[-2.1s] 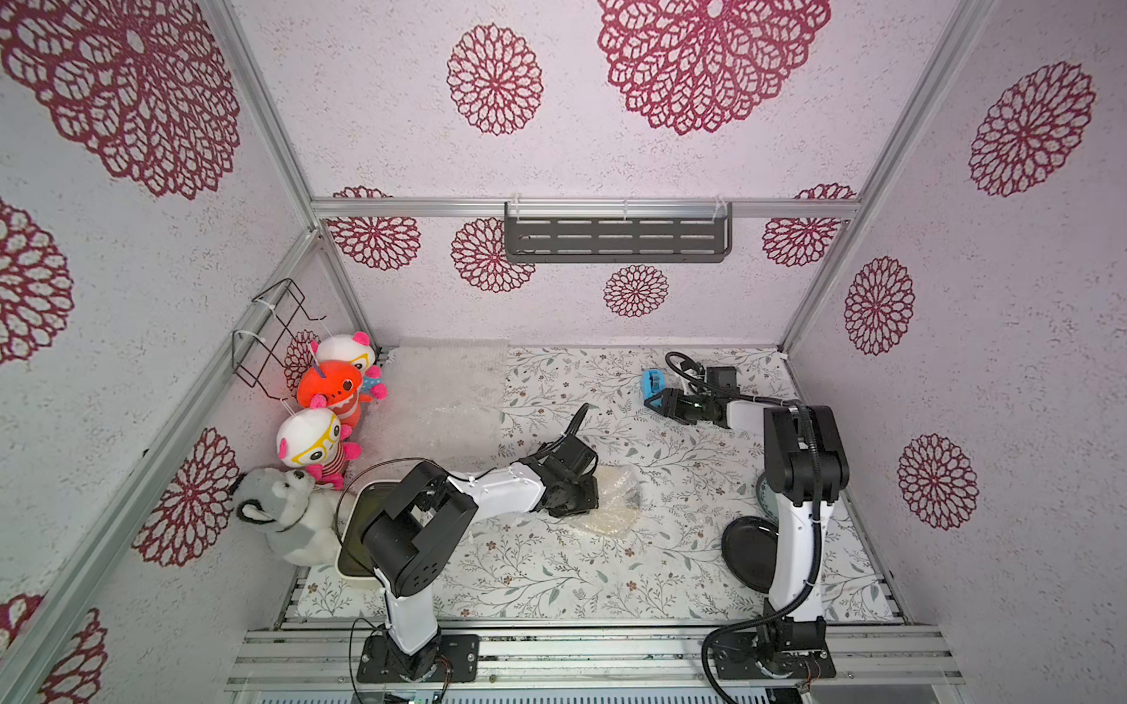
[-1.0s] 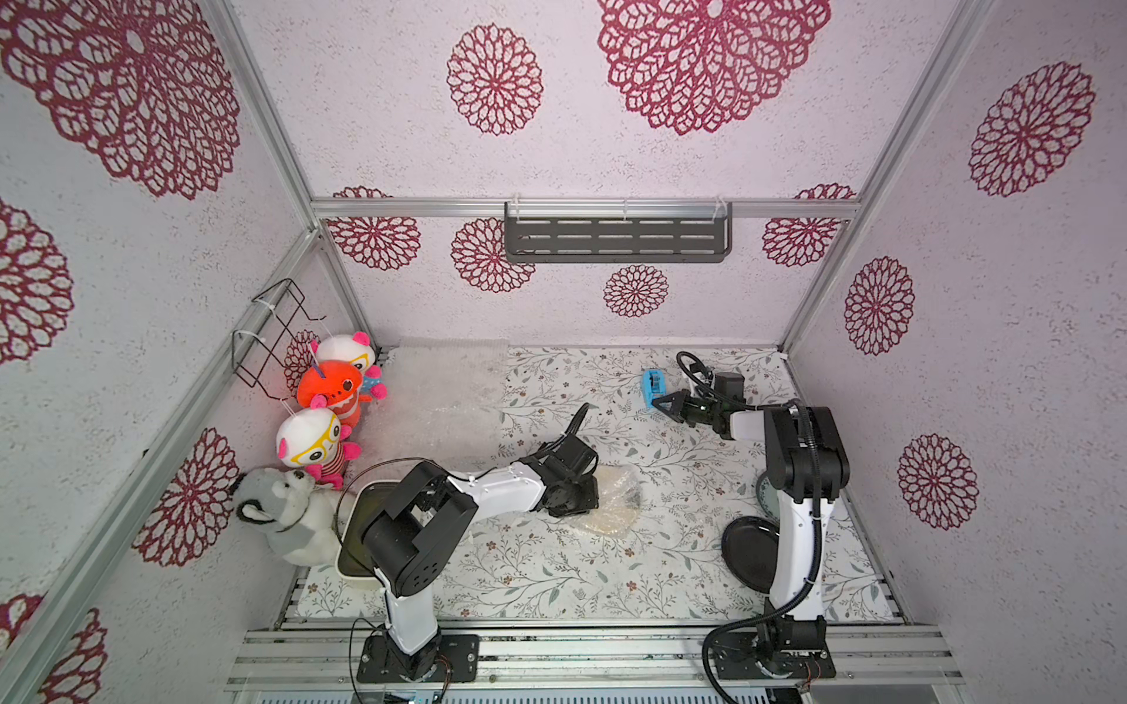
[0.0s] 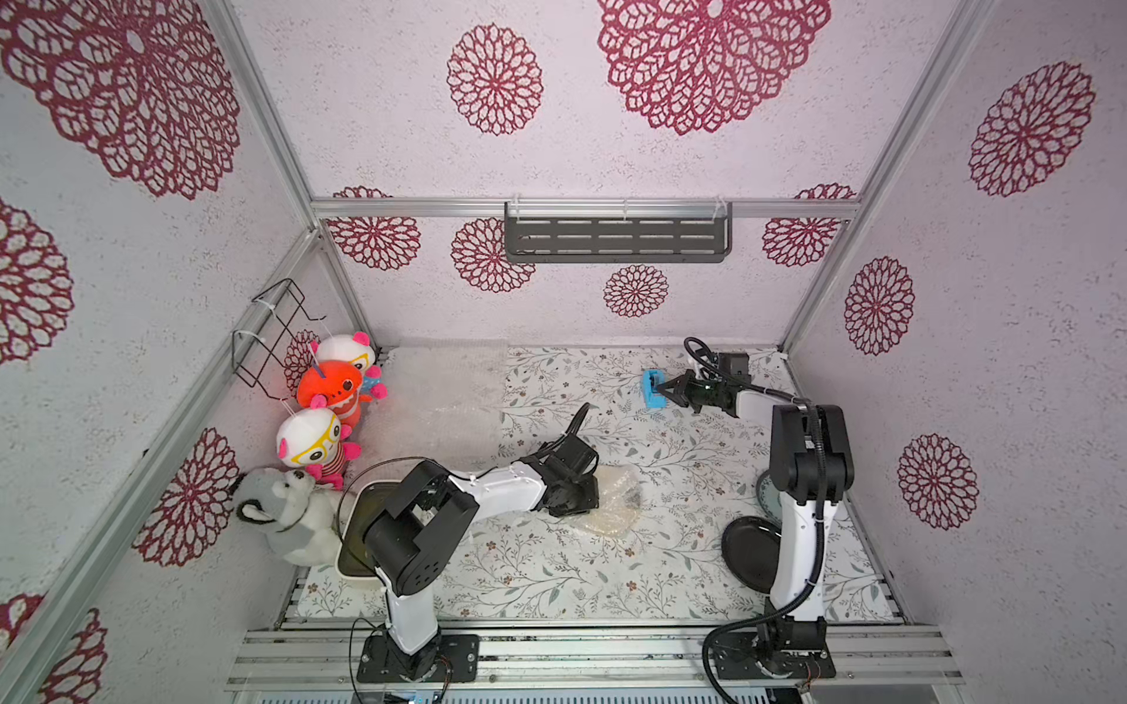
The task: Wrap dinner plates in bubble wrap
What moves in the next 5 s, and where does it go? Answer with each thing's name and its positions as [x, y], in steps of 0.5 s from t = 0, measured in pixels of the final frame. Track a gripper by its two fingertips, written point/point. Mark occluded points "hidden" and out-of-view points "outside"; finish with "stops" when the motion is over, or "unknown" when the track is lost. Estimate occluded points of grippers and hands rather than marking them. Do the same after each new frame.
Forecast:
robot's right gripper: [659, 386]/[660, 387] [668, 410]/[669, 411] [670, 445]/[670, 446] [665, 457]/[670, 463] [680, 456]/[702, 466] [657, 407]/[668, 410] [657, 398]/[664, 401] stops

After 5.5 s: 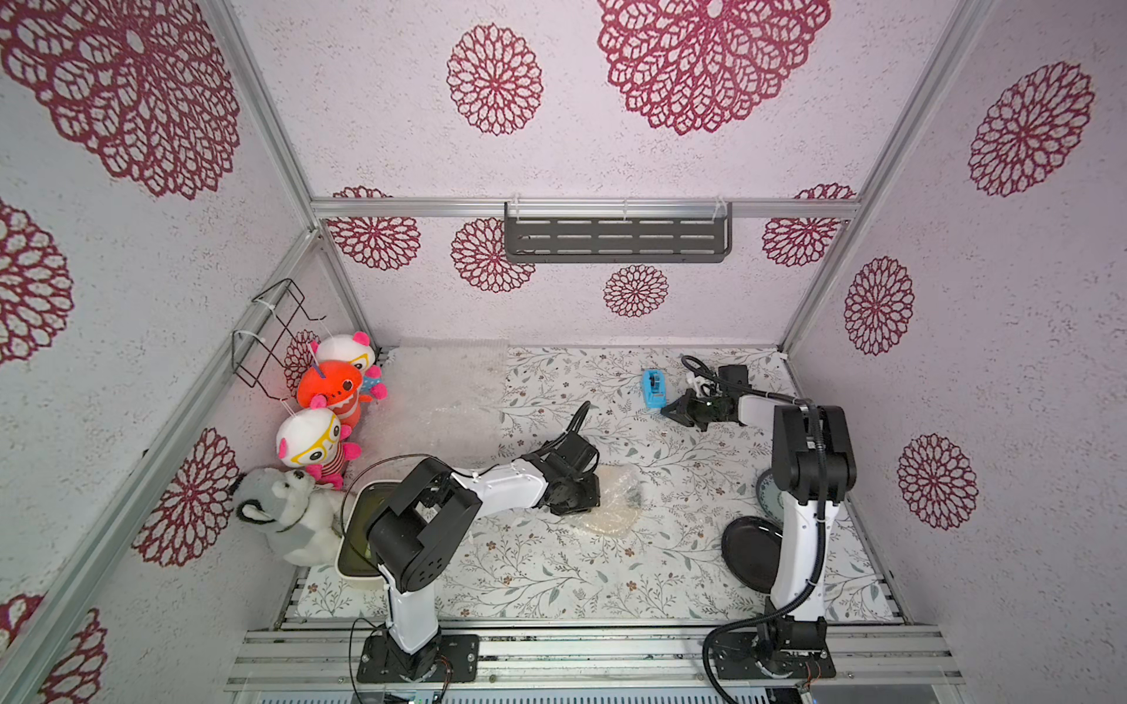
robot's right gripper: [663, 410]/[663, 410] [679, 440]/[680, 440] [640, 493]/[640, 492] [608, 479]/[609, 479] [602, 477]/[603, 476] [608, 479]/[610, 478] [615, 476]/[627, 465] [615, 477]/[629, 467] [630, 518]/[644, 512] [632, 527]/[641, 523] [627, 526]/[630, 524]

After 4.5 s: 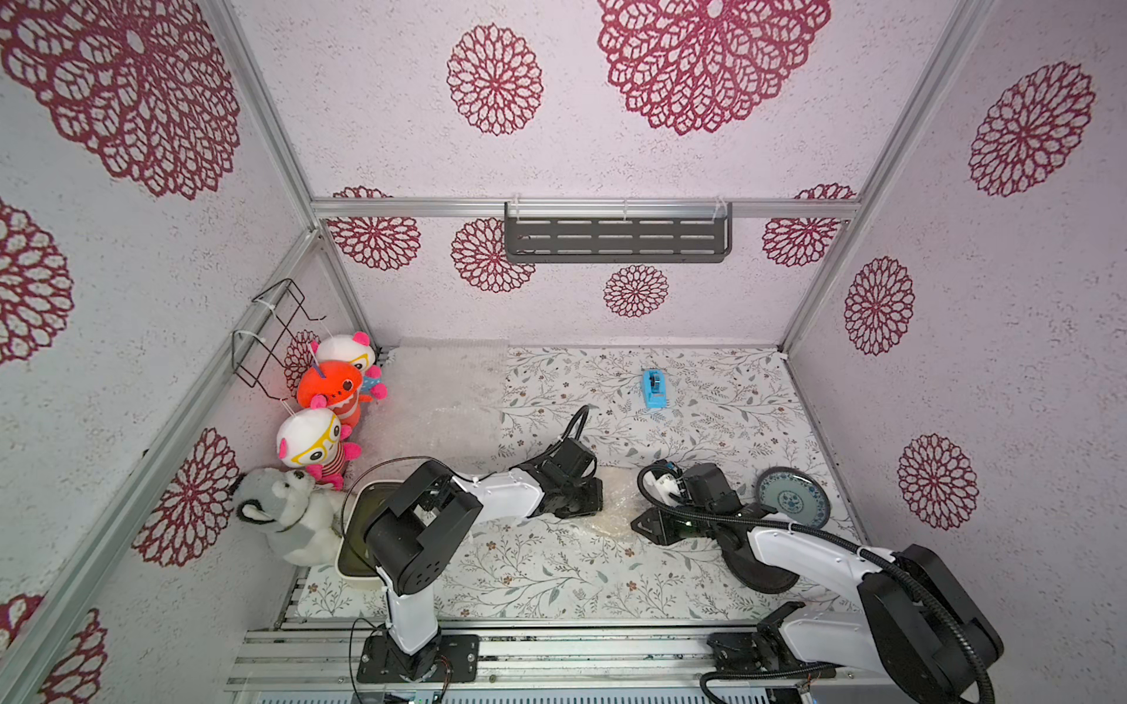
robot's right gripper: [632, 527]/[641, 523] [627, 526]/[630, 524] [628, 522]/[629, 521] [628, 546]/[629, 547] [621, 539]/[632, 539] [616, 541]/[625, 540] [618, 541]/[620, 541] [624, 561]/[625, 561] [622, 566]/[626, 566] [616, 513]/[623, 511] [622, 508]/[623, 508]

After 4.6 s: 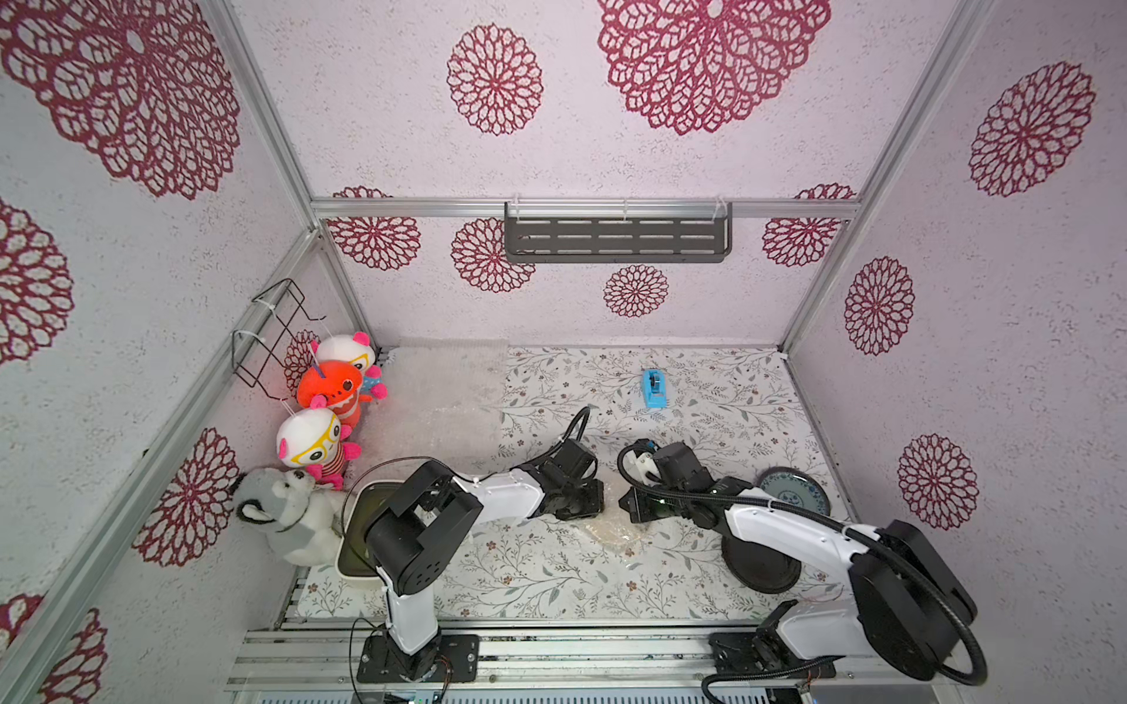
bubble-wrapped cream plate: [613, 509] [613, 509] [613, 509] [611, 505] [609, 498] [610, 494] [590, 472] [565, 406] [558, 378] stops
robot's left gripper: [602, 508]/[603, 508] [602, 508]/[603, 508] [602, 509]/[603, 509] [603, 509]/[604, 509] [606, 505]/[606, 505] [607, 506]/[607, 506] [593, 494]/[595, 494] [456, 446]/[492, 424] [452, 433]/[489, 414] [483, 450]/[507, 449] [487, 452]/[495, 452]
robot's right gripper: [620, 504]/[622, 504] [623, 512]/[624, 512] [626, 534]/[627, 533] [623, 560]/[624, 559] [640, 522]/[656, 523] [632, 512]/[650, 530] [612, 486]/[615, 488] [579, 386]/[586, 394] [592, 384]/[623, 401] [626, 422]/[664, 435] [632, 421]/[671, 434]

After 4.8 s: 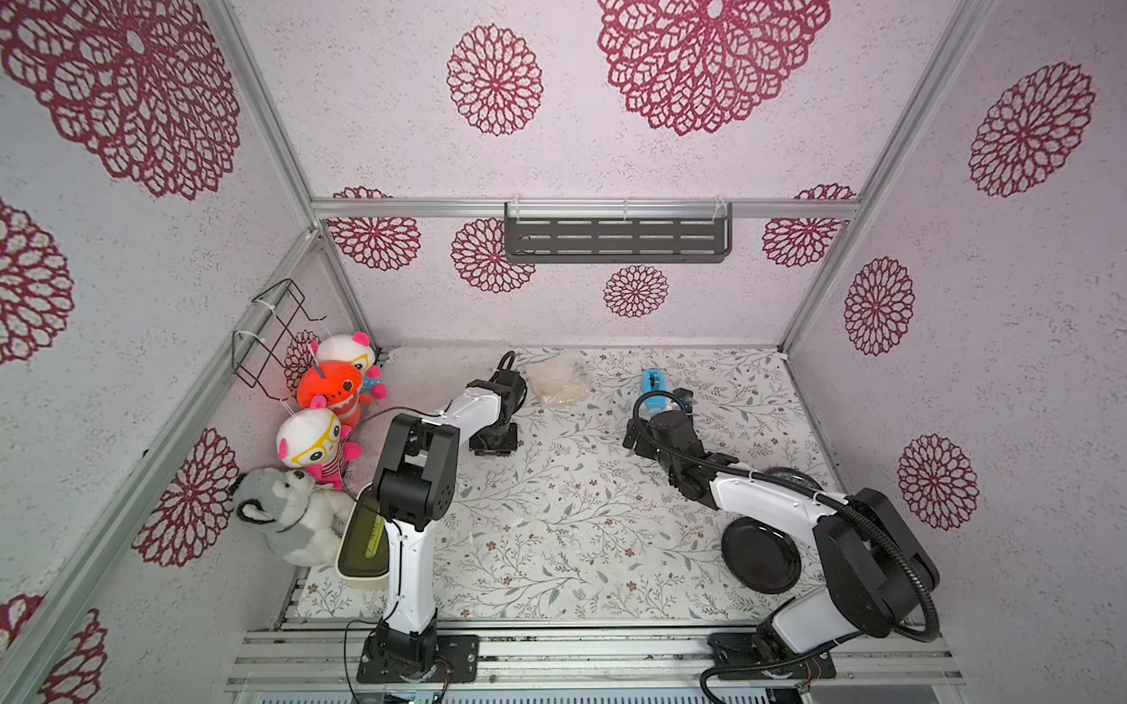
clear bubble wrap sheet: [437, 405] [441, 409] [445, 414] [454, 421] [479, 440] [504, 460] [541, 480] [585, 496] [584, 494] [580, 489] [579, 485]
robot's left gripper: [485, 453]/[498, 453] [488, 447]/[489, 447] [485, 421]/[486, 421] [547, 460]/[548, 460] [647, 468]/[656, 468] [553, 408]/[591, 398] [492, 476]/[530, 463] [538, 518]/[577, 504] [527, 466]/[564, 446] [469, 450]/[507, 426] [501, 465]/[538, 445]
robot's right gripper: [631, 422]/[670, 434] [633, 421]/[672, 433] [645, 418]/[685, 431] [661, 433]/[703, 443] [691, 459]/[734, 470] [637, 494]/[670, 499] [593, 503]/[626, 508] [635, 459]/[670, 469] [633, 471]/[667, 483] [630, 459]/[663, 473] [738, 467]/[776, 496]

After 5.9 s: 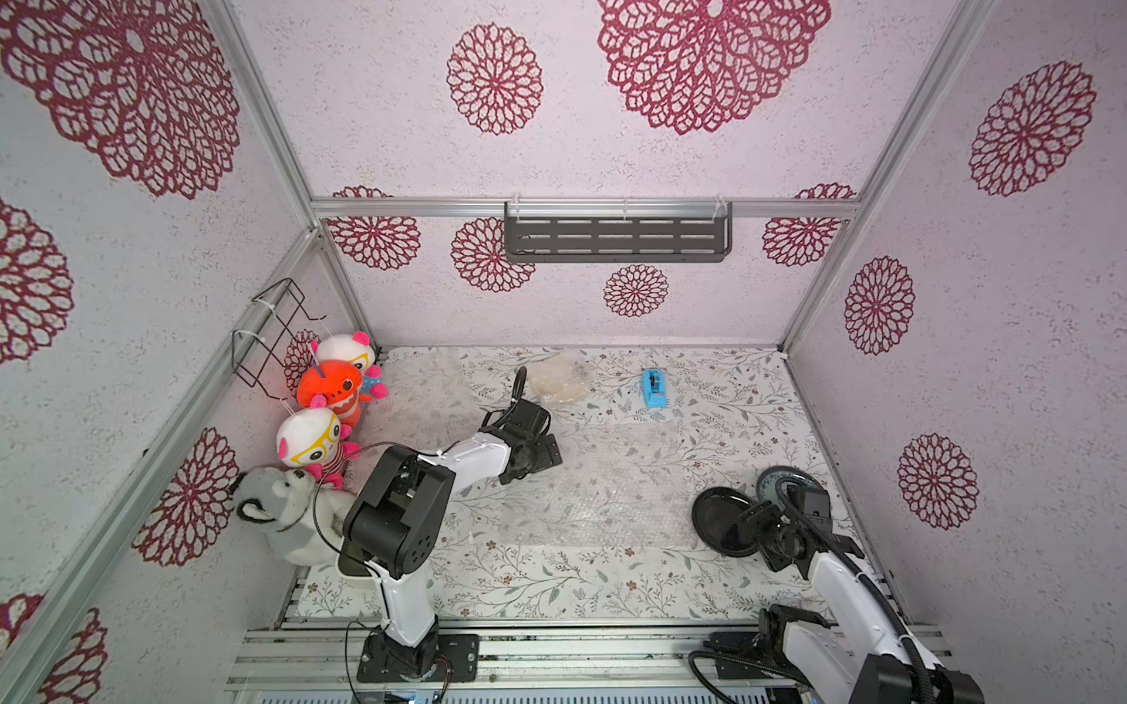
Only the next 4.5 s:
clear bubble wrap sheet: [579, 484] [579, 484] [579, 484] [579, 484] [579, 484] [579, 484] [582, 483] [593, 480] [608, 482] [608, 482]
black plate: [729, 521] [723, 508] [679, 488] [607, 472] [594, 472] [583, 482] stops
robot's left gripper: [517, 470]/[554, 456] [516, 464]/[554, 450] [492, 494]/[531, 475] [476, 560]/[507, 540] [514, 531]/[519, 527] [513, 536]/[514, 535] [521, 521]/[522, 520] [549, 477]/[550, 477] [565, 467]/[566, 466] [551, 467]/[578, 454]
robot's right gripper: [741, 517]/[760, 548] [744, 532]/[748, 539] [732, 486]/[734, 488] [627, 475]/[629, 476] [622, 467]/[623, 467] [612, 482]/[613, 483] [605, 473]/[624, 481] [597, 475]/[619, 476] [571, 488]/[586, 480] [577, 477]/[578, 477]

